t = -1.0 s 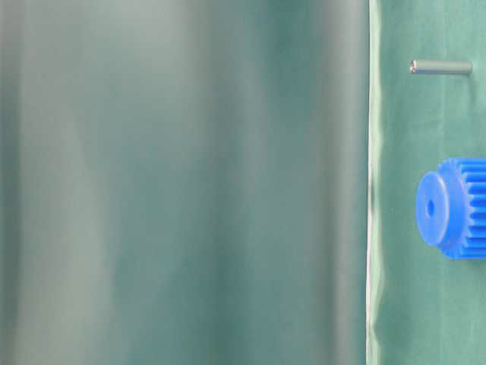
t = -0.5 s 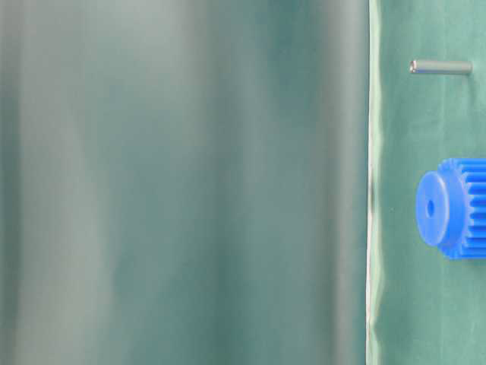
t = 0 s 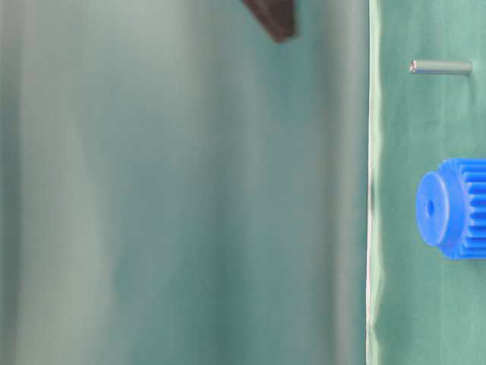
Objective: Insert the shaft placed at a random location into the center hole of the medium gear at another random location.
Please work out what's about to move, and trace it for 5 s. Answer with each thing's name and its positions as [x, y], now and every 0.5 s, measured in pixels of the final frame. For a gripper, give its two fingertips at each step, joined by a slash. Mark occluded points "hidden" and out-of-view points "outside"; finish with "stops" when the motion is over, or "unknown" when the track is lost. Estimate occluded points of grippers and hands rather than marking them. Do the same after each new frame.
silver metal shaft: [441, 67] [441, 67] [441, 67] [441, 67] [410, 68] [361, 70] [361, 102] [367, 179] [368, 207] [383, 208] [394, 210]
black robot gripper: [287, 36]/[279, 37] [380, 59]/[361, 57] [418, 70]/[399, 67] [417, 72]/[406, 70] [384, 73]/[378, 71] [334, 75]/[330, 72] [335, 107]/[330, 104] [339, 185]/[336, 180] [341, 213]/[338, 207] [355, 215]/[351, 209] [366, 218]/[362, 212]

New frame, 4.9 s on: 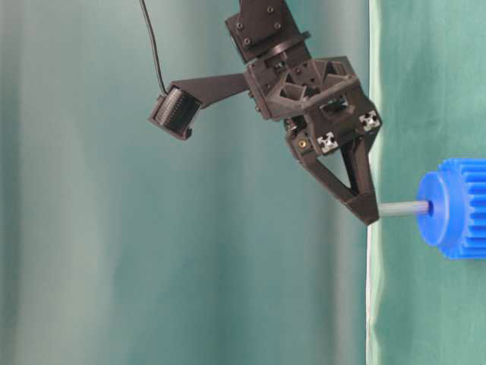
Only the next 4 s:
silver metal shaft: [399, 209] [370, 212] [377, 211] [424, 208] [445, 207] [450, 207] stops
black robot gripper: [371, 218]/[368, 212] [342, 219]/[338, 213] [349, 218]/[345, 212] [397, 216]/[393, 210] [420, 215]/[415, 208] [421, 214]/[416, 207] [388, 206]/[383, 199] [355, 197]/[349, 190] [330, 190]/[323, 183]

